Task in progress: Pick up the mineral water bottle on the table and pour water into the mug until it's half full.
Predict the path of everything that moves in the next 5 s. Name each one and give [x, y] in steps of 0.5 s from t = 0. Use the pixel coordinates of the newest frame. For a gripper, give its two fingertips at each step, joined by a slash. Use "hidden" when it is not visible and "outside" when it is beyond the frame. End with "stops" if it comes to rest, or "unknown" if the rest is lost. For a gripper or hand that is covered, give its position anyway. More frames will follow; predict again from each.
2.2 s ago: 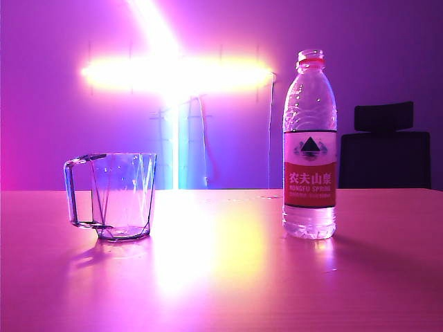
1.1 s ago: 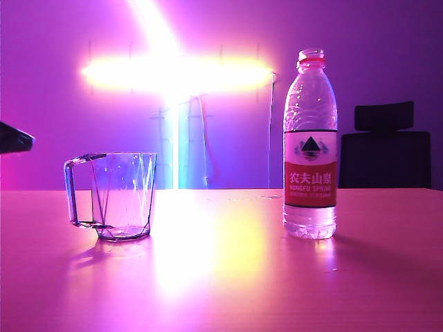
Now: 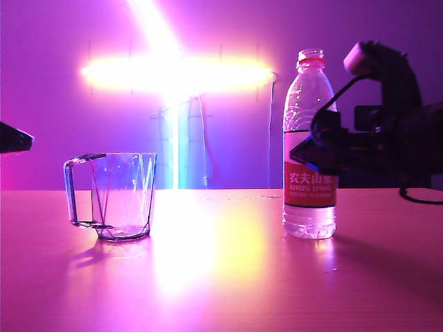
clear water bottle with red label: [310, 147] [310, 147] [311, 147] [311, 146] [292, 132] [247, 114] [208, 125] [204, 138] [212, 139] [215, 136] [217, 134]
robot's left gripper: [44, 155]/[44, 155] [44, 155]/[44, 155] [44, 155]/[44, 155] [43, 153]/[43, 153] [27, 153]/[27, 153] [4, 143]/[4, 143] outside stops
robot's right gripper: [294, 155]/[340, 160] [280, 151]/[325, 156] [280, 155]/[316, 158] [283, 155]/[312, 156] [284, 137]/[310, 135] [228, 122]/[247, 110] [199, 143]/[211, 123] [205, 161]/[210, 136] [218, 157]/[218, 130] [222, 154]/[219, 129] [225, 151]/[222, 127]

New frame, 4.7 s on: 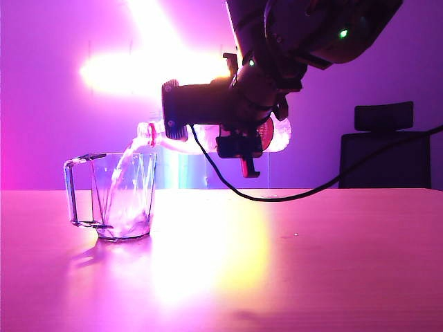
clear water bottle with red label: [216, 135] [218, 134] [219, 134] [219, 132] [216, 129] [219, 103] [231, 97] [277, 138] [292, 146] [300, 146] [303, 147]
robot's right gripper: [223, 151]/[220, 127] [225, 151]/[222, 127] [227, 150]/[223, 125] [225, 150]/[223, 125] [222, 152]/[223, 128] [211, 121]/[227, 104] [223, 122]/[247, 121] [264, 155]/[290, 158] [274, 156]/[301, 159] [272, 166]/[323, 168] [292, 146]/[347, 152]

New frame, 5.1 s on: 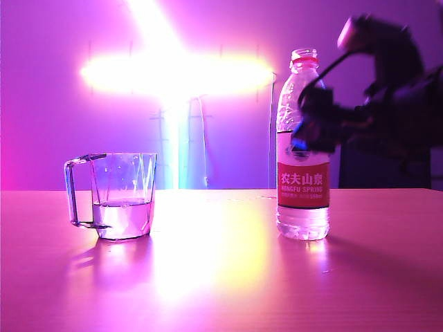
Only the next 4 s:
robot's right gripper: [295, 138]/[351, 145] [308, 63]/[366, 81] [357, 20]/[363, 23] [380, 32]/[380, 32] [380, 35]/[380, 36] outside outside outside outside

